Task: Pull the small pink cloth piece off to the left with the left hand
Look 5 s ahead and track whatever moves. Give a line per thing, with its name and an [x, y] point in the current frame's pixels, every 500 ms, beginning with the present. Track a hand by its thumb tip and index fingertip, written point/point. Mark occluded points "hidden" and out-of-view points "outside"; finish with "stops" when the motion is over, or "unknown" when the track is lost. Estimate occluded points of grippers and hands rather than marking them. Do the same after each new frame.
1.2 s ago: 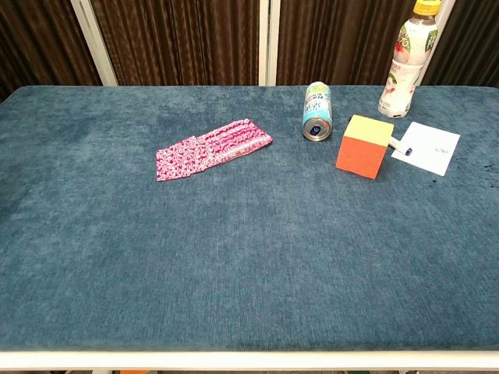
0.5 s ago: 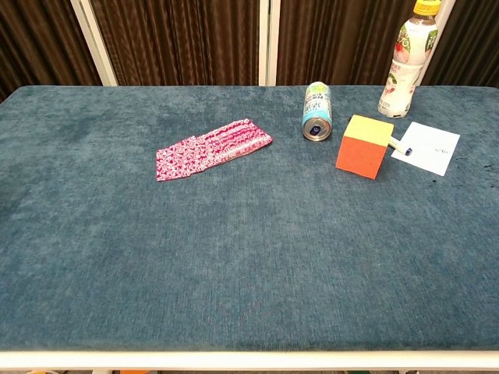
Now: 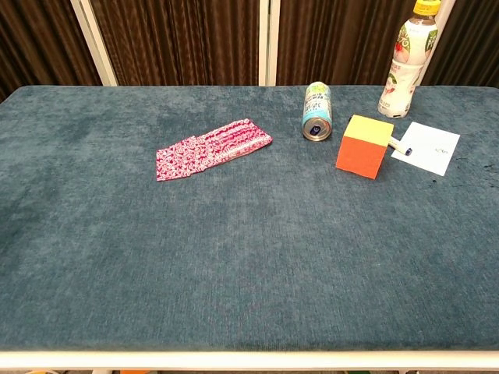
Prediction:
small pink patterned card: [173, 163] [173, 163] [173, 163] [172, 163] [165, 160] [146, 153] [125, 146] [108, 141] [108, 141] hidden hidden
left robot hand: outside [53, 170]/[102, 138] [123, 179]/[163, 156] [148, 181]/[182, 162] [142, 182]/[174, 164] [124, 178]/[155, 159] [103, 166]/[132, 148] [89, 145]/[116, 126] [128, 155]/[158, 134] [141, 166]/[169, 146] [145, 170]/[172, 151]

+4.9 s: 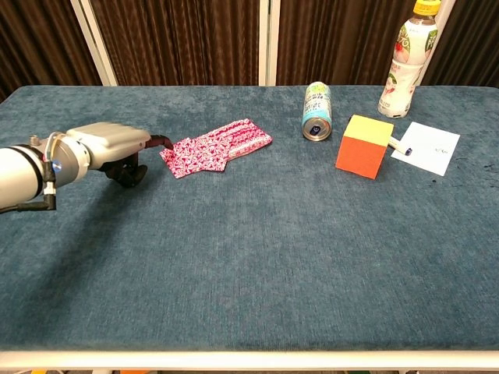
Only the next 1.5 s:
small pink patterned card: [181, 158] [180, 164] [164, 193] [160, 199]
left robot hand: [145, 168]/[172, 149] [143, 181]/[172, 162] [124, 204]/[159, 184] [80, 206]/[125, 183]

